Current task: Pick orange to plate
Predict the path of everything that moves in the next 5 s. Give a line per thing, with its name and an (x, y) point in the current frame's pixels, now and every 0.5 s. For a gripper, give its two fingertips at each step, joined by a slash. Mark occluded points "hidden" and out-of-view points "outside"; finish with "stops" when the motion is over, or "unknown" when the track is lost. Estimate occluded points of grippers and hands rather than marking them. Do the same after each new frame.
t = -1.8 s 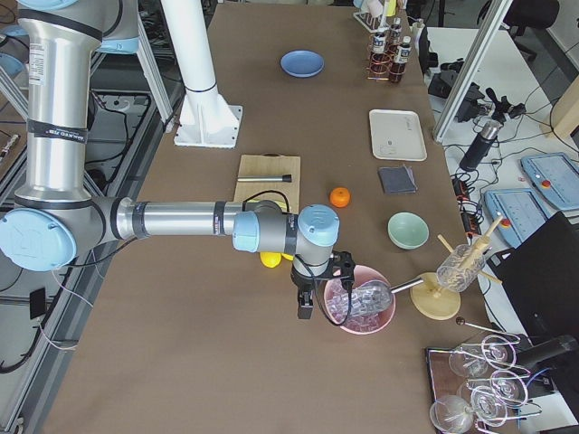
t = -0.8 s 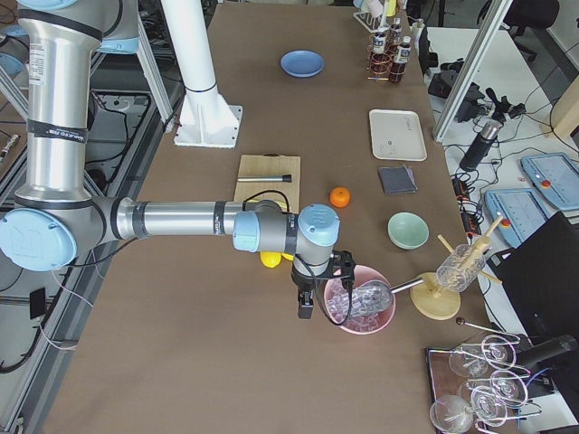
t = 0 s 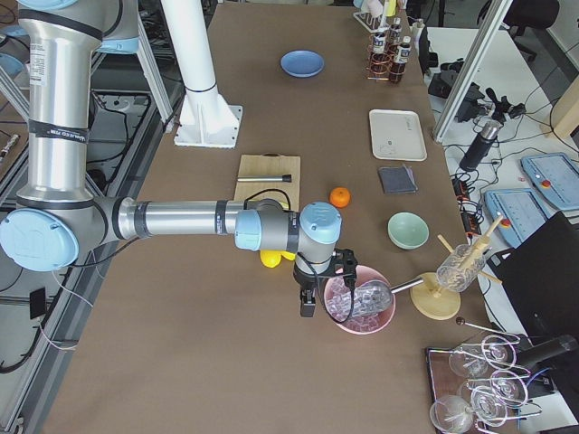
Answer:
blue plate: (302, 63) (302, 63) (302, 63) (302, 63) (302, 63) (302, 63) (302, 63) (302, 63) (305, 65) (310, 68) (319, 96)
robot's left gripper: outside outside outside (335, 10)/(331, 16) (320, 34)/(317, 40) (312, 48)/(308, 52) (309, 52)/(305, 55) (306, 55)/(304, 57) (303, 56)/(303, 56) (313, 60)/(313, 60) (325, 81)/(325, 81)
robot's right gripper: (303, 281)/(304, 312) (304, 281)/(305, 312) (306, 279)/(308, 310) (325, 268)/(329, 297) (326, 255)/(329, 283) stops

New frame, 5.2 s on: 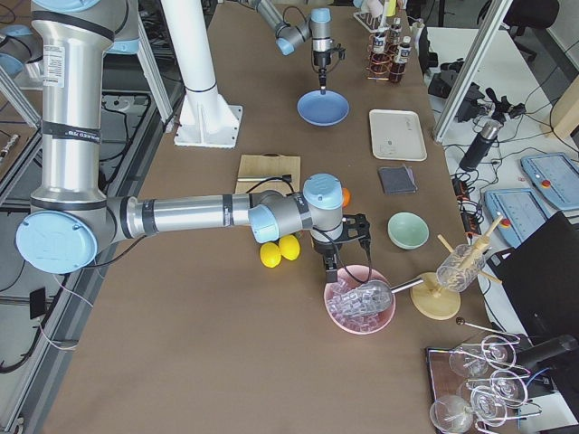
blue plate: (323, 108) (319, 115) (316, 123) stops
orange: (339, 197) hidden hidden hidden (339, 197) (339, 197) (339, 197) (339, 197) (336, 181) (330, 157) (325, 133)
robot's left gripper: (323, 95)/(323, 95) (315, 109)/(315, 110) (316, 110)/(316, 112) (330, 83)/(330, 90) (344, 39)/(341, 47) (342, 5)/(340, 13) outside/(332, 6) outside/(332, 6) outside/(331, 6) outside/(330, 6) outside/(327, 6)
robot's right gripper: (327, 252)/(332, 279) (330, 248)/(333, 276) (337, 237)/(340, 263) (347, 206)/(347, 229) (347, 186)/(346, 206) (348, 183)/(348, 202) (342, 186)/(343, 204) (338, 190)/(339, 208) (339, 190)/(339, 204) (340, 161)/(337, 174) (326, 129)/(321, 140)

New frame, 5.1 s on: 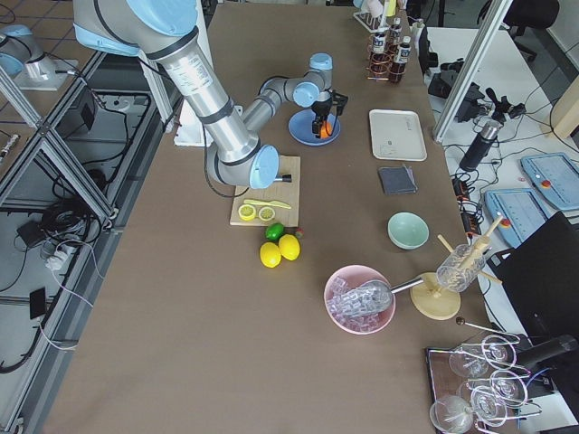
orange: (324, 129) (313, 126) stops
robot's right gripper: (324, 127)/(318, 138) (313, 124)/(308, 134) (313, 121)/(308, 133) (330, 117)/(325, 132) (353, 160)/(353, 178) (352, 218)/(358, 241) (337, 278)/(345, 308) (329, 293)/(333, 327) (315, 301)/(314, 335) (314, 292)/(312, 325) (312, 283)/(310, 316)

